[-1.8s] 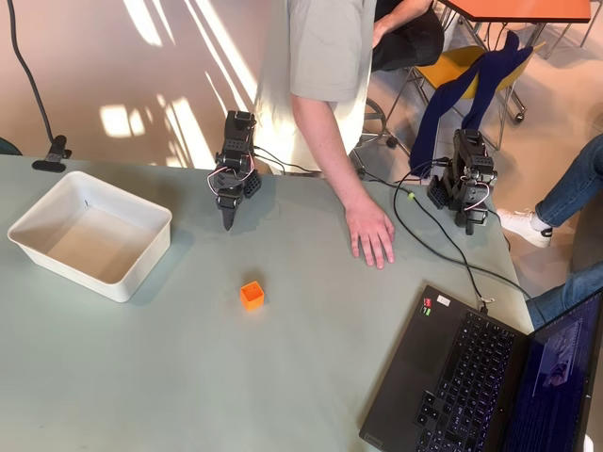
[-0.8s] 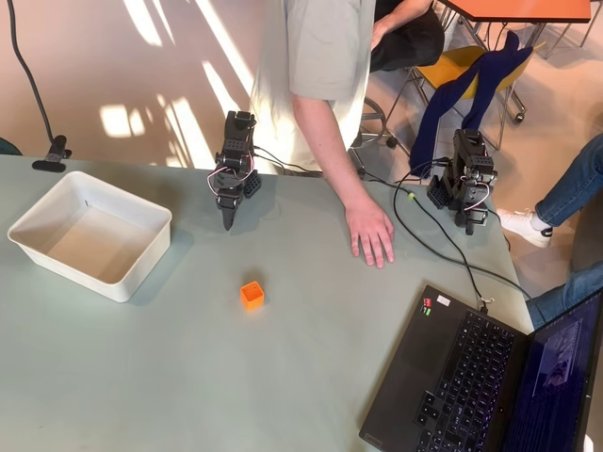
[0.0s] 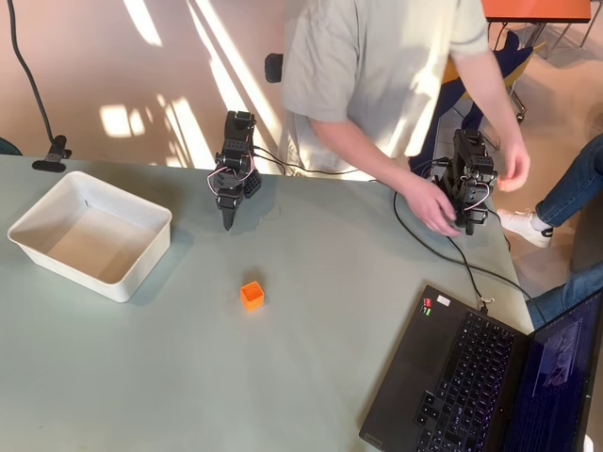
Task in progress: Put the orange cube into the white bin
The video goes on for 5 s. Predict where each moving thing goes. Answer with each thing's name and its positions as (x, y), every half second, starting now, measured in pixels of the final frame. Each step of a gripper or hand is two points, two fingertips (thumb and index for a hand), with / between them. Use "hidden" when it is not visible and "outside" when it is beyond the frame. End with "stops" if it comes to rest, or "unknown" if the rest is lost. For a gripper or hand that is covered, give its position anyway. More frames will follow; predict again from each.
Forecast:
black robot gripper: (227, 231)/(228, 229) (226, 231)/(228, 229) (225, 228)/(227, 227) (232, 225)/(234, 224) (255, 234)/(257, 232) (271, 253)/(273, 250) (268, 273)/(269, 270) (266, 295)/(266, 291) (266, 306)/(266, 301) (264, 310)/(262, 303) (258, 308)/(257, 299)
hand on the left: (455, 217)/(459, 233) (466, 221)/(469, 236) (481, 218)/(487, 231) (508, 214)/(520, 224) (533, 230)/(546, 238) (542, 249)/(555, 254) (543, 269)/(555, 273) (544, 286)/(554, 292) (540, 296)/(549, 303) (530, 300)/(539, 308) (526, 299)/(533, 306)
hand on the right: (500, 179)/(500, 188) (488, 209)/(485, 221) (484, 227)/(477, 241) (499, 221)/(489, 237) (508, 216)/(505, 233) (504, 225)/(497, 236) (502, 238)/(489, 239) (504, 256)/(489, 250) (500, 265)/(486, 258) (492, 268)/(479, 260) (491, 267)/(477, 258)

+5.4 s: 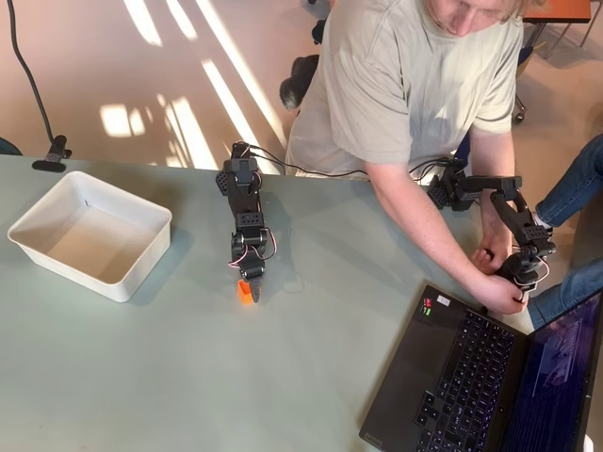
orange cube: (248, 291) (247, 288) (245, 286) (243, 284) (196, 260) (123, 236) (101, 227) (103, 244) (108, 267) stops
black robot gripper: (255, 303)/(254, 295) (252, 299)/(252, 291) (250, 298)/(250, 290) (249, 296)/(248, 289) (196, 268)/(201, 263) (116, 244)/(126, 239) (89, 235)/(105, 230) (113, 209)/(135, 222) (147, 179)/(175, 214) (193, 145)/(217, 179) (220, 155)/(237, 178)
hand on the left: (521, 298)/(526, 304) (518, 295)/(521, 302) (521, 291)/(523, 300) (524, 287)/(526, 298) (499, 242)/(509, 255) (418, 231)/(428, 250) (392, 234)/(404, 251) (455, 207)/(462, 223) (536, 171)/(536, 187) (548, 164)/(544, 177) (534, 178)/(531, 190)
hand on the right: (490, 267)/(476, 259) (490, 267)/(477, 259) (493, 265)/(481, 258) (496, 263)/(484, 256) (495, 234)/(482, 239) (426, 239)/(417, 247) (404, 244)/(397, 253) (449, 229)/(442, 238) (506, 211)/(500, 219) (512, 197)/(505, 206) (504, 201)/(496, 211)

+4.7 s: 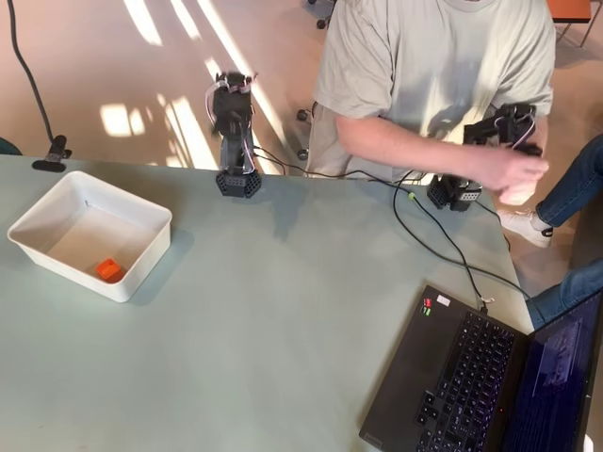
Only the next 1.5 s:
black robot gripper: (213, 131)/(235, 162) (225, 171)/(239, 189) (237, 211)/(243, 216) (244, 235)/(245, 233)
hand on the left: (546, 164)/(541, 176) (526, 187)/(525, 199) (505, 210)/(510, 221) (493, 224)/(500, 234)
hand on the right: (509, 192)/(502, 201) (501, 207)/(492, 218) (494, 223)/(483, 235) (489, 232)/(477, 245)

